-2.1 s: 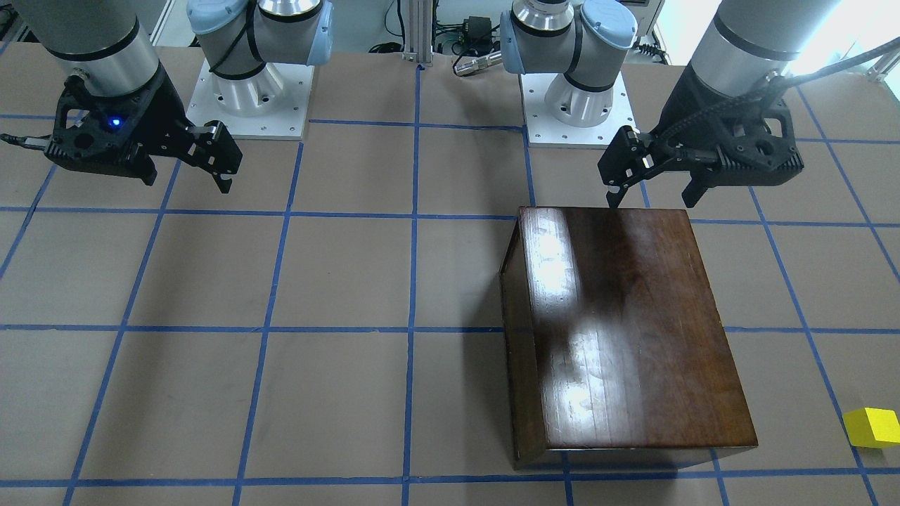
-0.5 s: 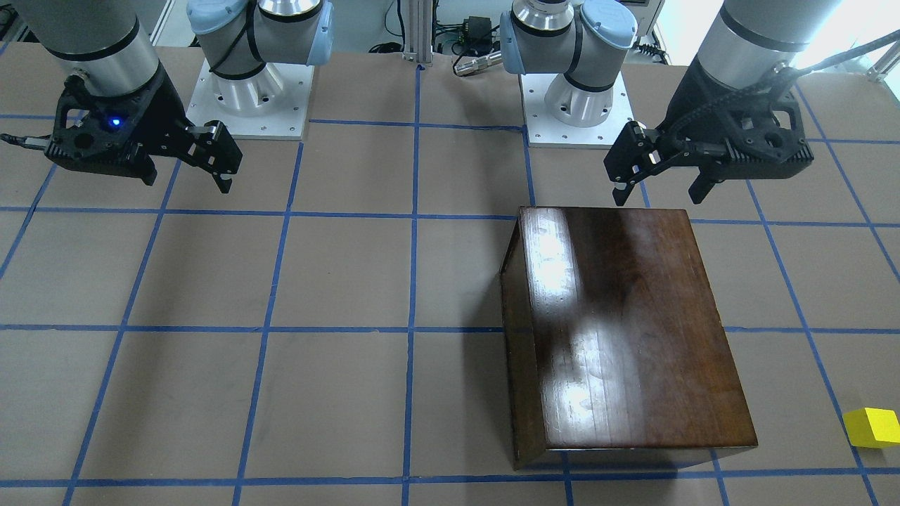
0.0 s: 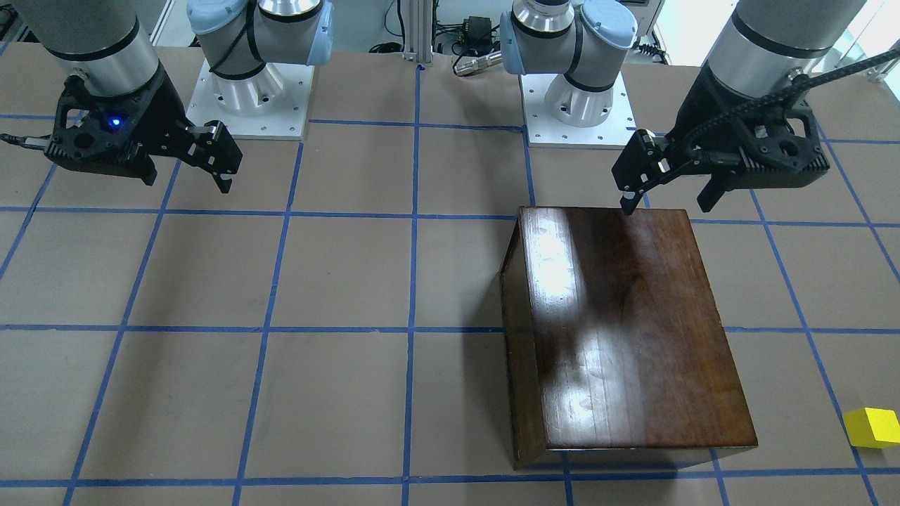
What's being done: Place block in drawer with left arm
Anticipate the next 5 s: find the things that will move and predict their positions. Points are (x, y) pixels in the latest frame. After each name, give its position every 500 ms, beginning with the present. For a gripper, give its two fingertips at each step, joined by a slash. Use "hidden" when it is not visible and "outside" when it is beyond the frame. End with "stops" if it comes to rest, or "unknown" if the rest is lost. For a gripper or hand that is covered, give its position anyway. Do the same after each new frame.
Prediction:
light wooden drawer with dark front: hidden hidden hidden hidden hidden hidden hidden hidden hidden (675, 332) (695, 332)
robot's left gripper: (698, 209)/(628, 212) (753, 251)/(686, 258) (811, 306)/(746, 308) (819, 328)/(760, 328) (798, 329)/(749, 323) (770, 337)/(727, 325) (748, 337)/(709, 325) (740, 339)/(704, 328) (748, 340)/(714, 331) (778, 333)/(741, 326) (808, 327)/(769, 320)

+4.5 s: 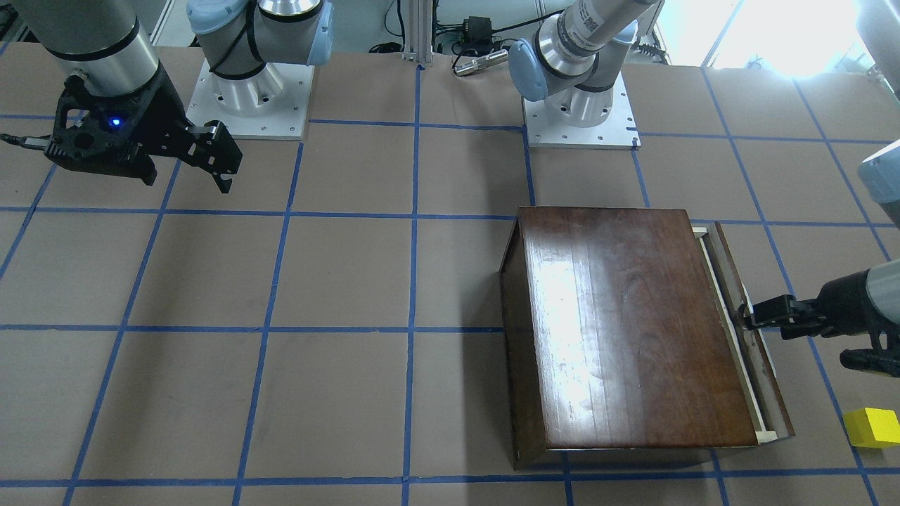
light wooden drawer with dark front: (675, 332) (696, 332) (717, 332) stops
robot's left gripper: (780, 333)/(743, 326) (810, 327)/(771, 320) (828, 323)/(787, 316) (849, 321)/(806, 314) (884, 336)/(837, 330) outside/(872, 375) outside/(875, 406) outside/(861, 412) (896, 418)/(854, 415) (890, 421)/(853, 417) (883, 421)/(854, 417)

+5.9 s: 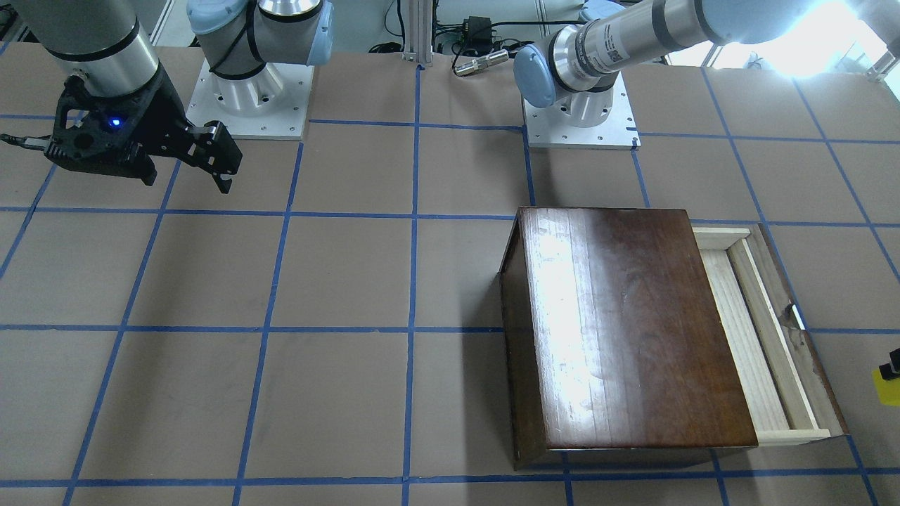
yellow block: (896, 385) (869, 344) (842, 303) (798, 301) (757, 308) (749, 317) (742, 323) stops
robot's left gripper: outside/(882, 373) outside/(874, 315) (859, 288)/(825, 285) (791, 282)/(758, 282) (759, 298)/(729, 300) (743, 315)/(713, 317) (764, 304)/(714, 308) (786, 268)/(730, 270) (794, 207)/(733, 209) (758, 174)/(692, 174) (678, 178)/(612, 182)

